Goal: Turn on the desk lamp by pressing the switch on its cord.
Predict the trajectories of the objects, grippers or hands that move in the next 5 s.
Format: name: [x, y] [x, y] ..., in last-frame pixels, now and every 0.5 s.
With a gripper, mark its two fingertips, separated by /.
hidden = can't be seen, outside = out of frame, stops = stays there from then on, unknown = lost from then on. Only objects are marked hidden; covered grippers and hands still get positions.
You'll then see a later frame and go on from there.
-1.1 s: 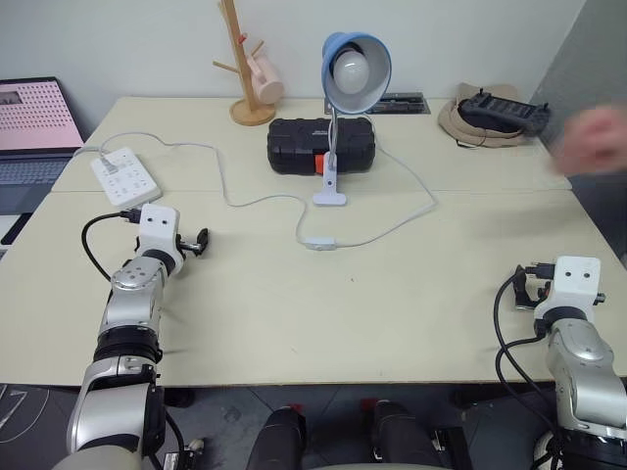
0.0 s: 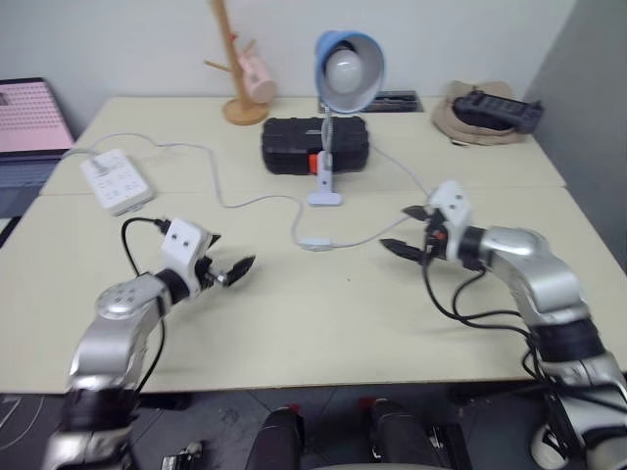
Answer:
white inline cord switch: [316, 244] [315, 244] [312, 244] [312, 244] [327, 232] [376, 181] [377, 174] [377, 177] [381, 180] [381, 180] [384, 175]
left gripper: [255, 257]/[220, 235] [275, 290]/[242, 264] [282, 299]/[247, 273] [284, 297]/[249, 272] [299, 283]/[270, 263] [347, 224]/[344, 222] [378, 180]/[375, 178] [384, 166]/[381, 164] [380, 167]/[377, 165] [375, 168]/[372, 166] [378, 161]/[375, 159]
right gripper: [379, 240]/[402, 210] [339, 253]/[353, 222] [325, 257]/[335, 232] [322, 254]/[327, 239] [335, 242]/[340, 233] [380, 196]/[384, 192] [381, 191]/[385, 187] [381, 194]/[385, 190] [385, 196]/[389, 192] [386, 198]/[390, 194] [389, 193]/[393, 189]

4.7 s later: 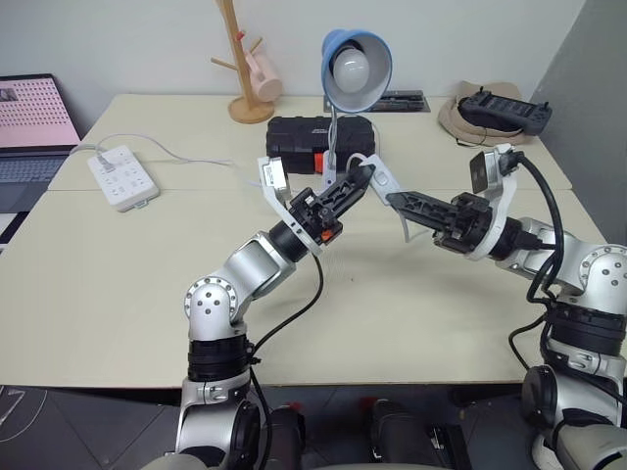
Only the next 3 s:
white inline cord switch: [381, 179] [386, 172] [385, 173] [383, 173] [370, 184] [350, 202] [330, 231]
left gripper: [374, 166]/[371, 164] [381, 157]/[378, 155] [381, 160]/[378, 158] [380, 164]/[377, 162] [360, 187]/[351, 181] [327, 224]/[308, 212] [298, 254]/[272, 230]
right gripper: [386, 197]/[390, 193] [391, 191]/[395, 187] [389, 191]/[393, 187] [387, 191]/[391, 187] [375, 201]/[379, 197] [355, 219]/[360, 213] [335, 245]/[341, 236]

